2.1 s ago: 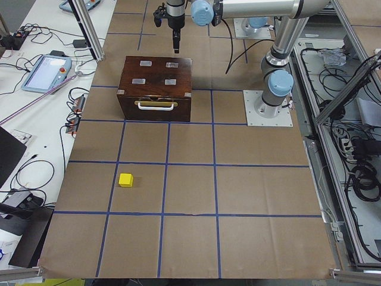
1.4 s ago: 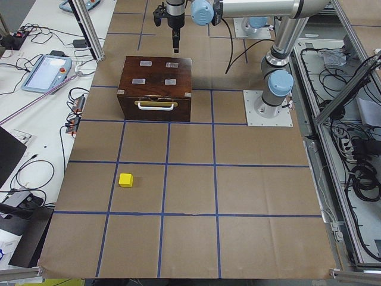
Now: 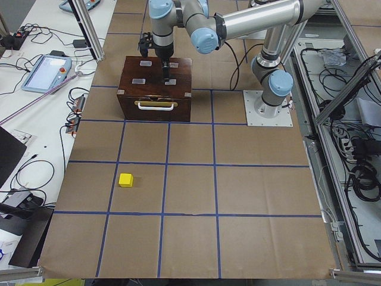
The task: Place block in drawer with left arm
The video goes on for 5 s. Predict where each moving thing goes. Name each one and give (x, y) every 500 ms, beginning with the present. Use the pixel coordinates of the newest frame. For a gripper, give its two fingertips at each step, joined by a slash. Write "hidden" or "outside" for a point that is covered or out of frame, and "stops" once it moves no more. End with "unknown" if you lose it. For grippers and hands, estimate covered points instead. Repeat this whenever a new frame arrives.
robot's left gripper: (165, 87)/(164, 73) (155, 105)/(154, 89) (154, 112)/(154, 94) (155, 113)/(155, 94) (157, 116)/(156, 98) (157, 119)/(157, 101) (157, 121)/(157, 103) (157, 123)/(156, 106) (155, 124)/(155, 107) stops

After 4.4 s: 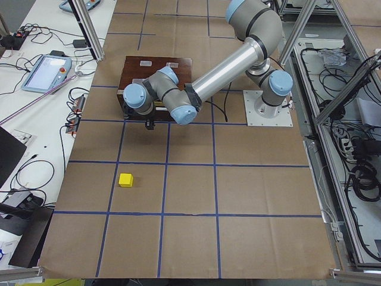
wooden drawer with white handle: (155, 97) (155, 97) (155, 98) (155, 100) (155, 103) (155, 106) (154, 109) (154, 112) (154, 114) (154, 116) (154, 117)
robot's left gripper: (154, 125)/(154, 108) (153, 126)/(153, 109) (154, 128)/(154, 110) (153, 131)/(153, 113) (153, 135)/(154, 118) (154, 140)/(155, 122) (154, 145)/(155, 127) (154, 147)/(155, 129) (155, 150)/(156, 132) (154, 155)/(155, 137) (152, 158)/(154, 139)

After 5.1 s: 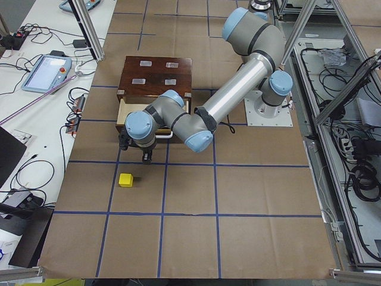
yellow block: (126, 180) (126, 180) (126, 180) (126, 180) (126, 180) (126, 180) (125, 181) (129, 175) (141, 153) (153, 132) (161, 115)
robot's left gripper: (150, 159)/(152, 140) (137, 168)/(140, 148) (123, 182)/(127, 161) (123, 187)/(126, 167) (122, 186)/(125, 167) (123, 189)/(125, 171) (123, 189)/(126, 174) (120, 187)/(122, 176) (128, 171)/(130, 160) (153, 141)/(153, 130) (159, 115)/(159, 105)

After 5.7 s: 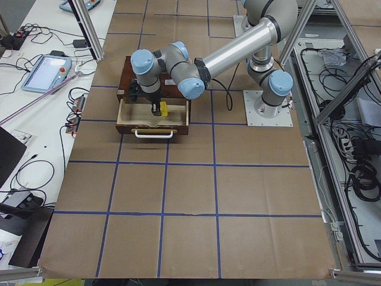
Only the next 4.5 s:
robot's left gripper: (160, 115)/(160, 106) (155, 118)/(156, 103) (154, 112)/(154, 96) (157, 106)/(157, 90) (165, 80)/(163, 66) (172, 54)/(170, 41) (177, 49)/(176, 37) (180, 52)/(179, 41) (180, 51)/(181, 40) (181, 51)/(182, 40)

